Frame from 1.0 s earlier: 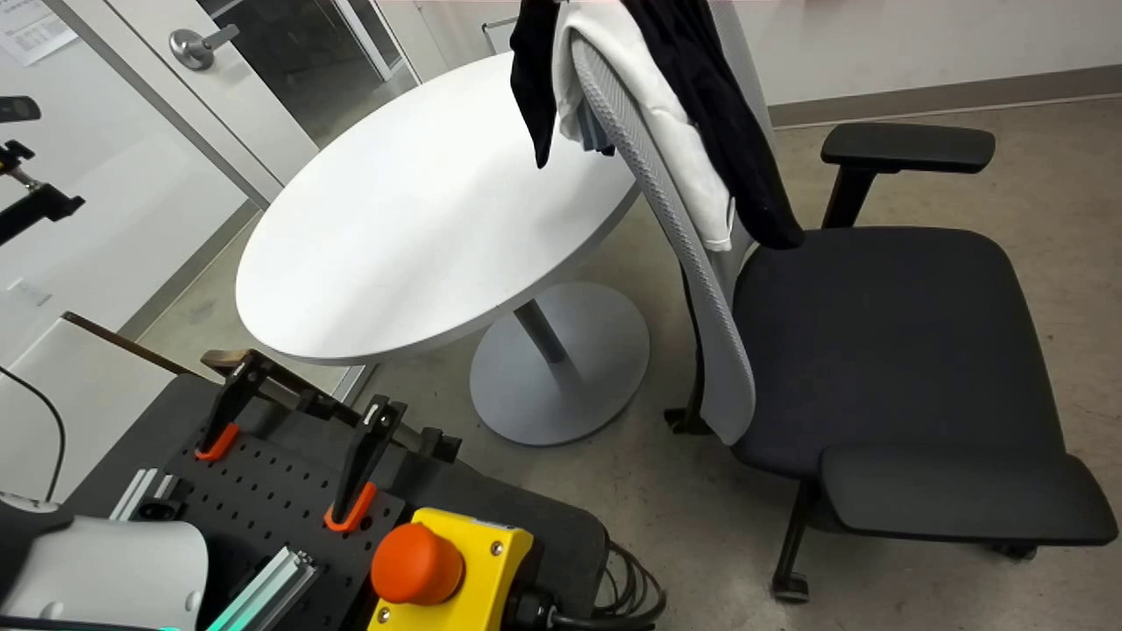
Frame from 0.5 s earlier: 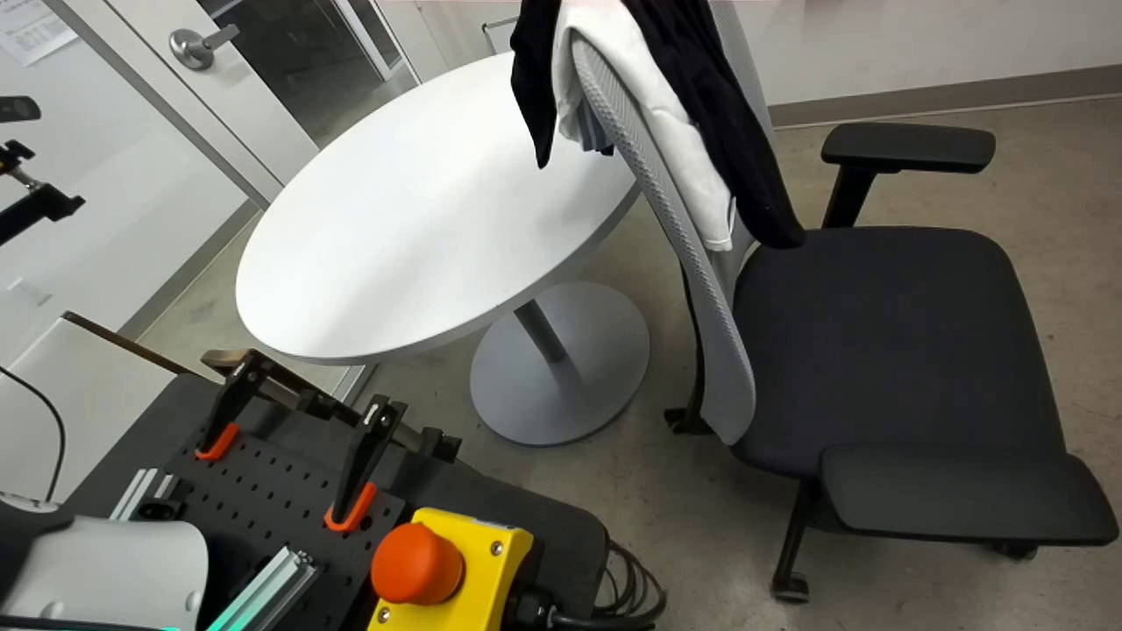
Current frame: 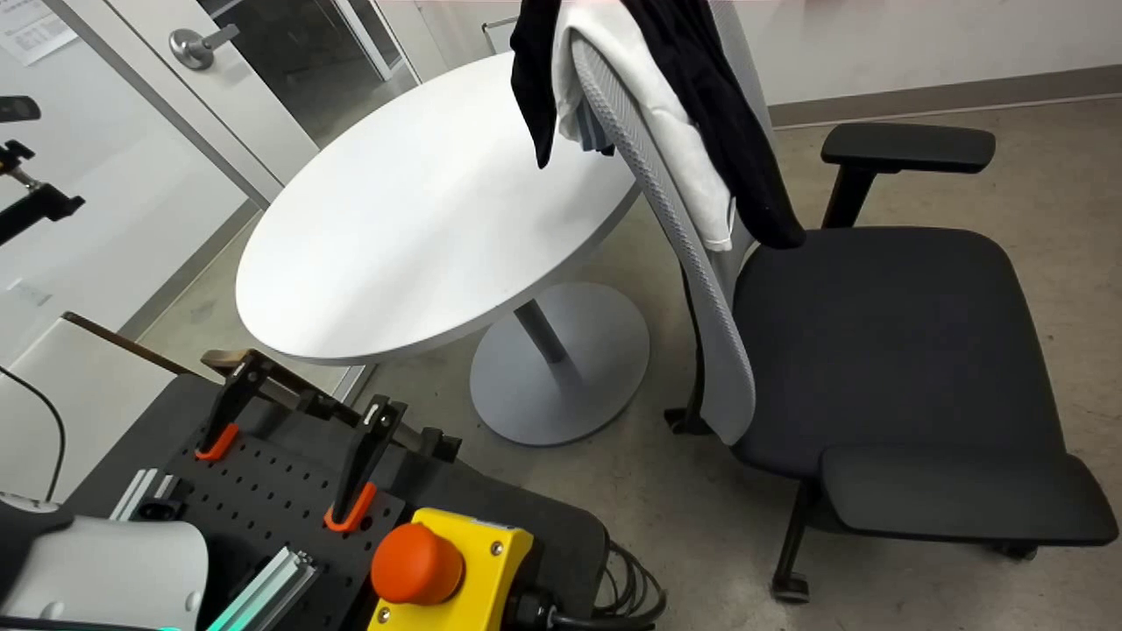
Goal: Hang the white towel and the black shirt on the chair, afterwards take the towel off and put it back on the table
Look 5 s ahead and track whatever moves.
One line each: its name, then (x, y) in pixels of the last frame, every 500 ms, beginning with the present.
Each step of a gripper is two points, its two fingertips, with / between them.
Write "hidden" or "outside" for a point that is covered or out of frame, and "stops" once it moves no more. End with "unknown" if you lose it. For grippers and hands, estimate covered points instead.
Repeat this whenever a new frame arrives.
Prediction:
white towel with blue stripes: (638, 102) (638, 102) (638, 102) (638, 102) (638, 102) (638, 102) (638, 102) (639, 100) (627, 91) (601, 72) (582, 53)
gripper: outside outside/(513, 8) (580, 6)/(532, 33) (557, 32)/(556, 33) (573, 24)/(544, 40) outside/(520, 43) (587, 26)/(547, 49) (578, 26)/(574, 28) (565, 3)/(561, 5) outside outside

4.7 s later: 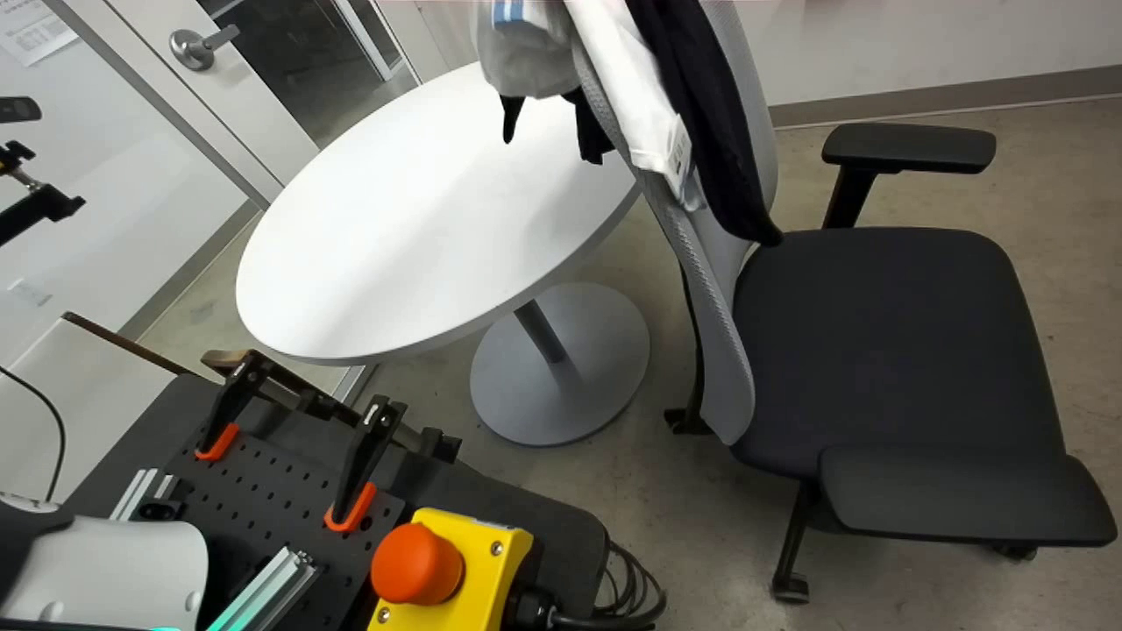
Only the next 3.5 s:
white towel with blue stripes: (587, 61) (578, 46) (569, 30) (575, 11) (586, 5) (511, 15) (405, 32) (486, 196)
black shirt: (670, 95) (654, 85) (638, 75) (647, 77) (648, 93) stops

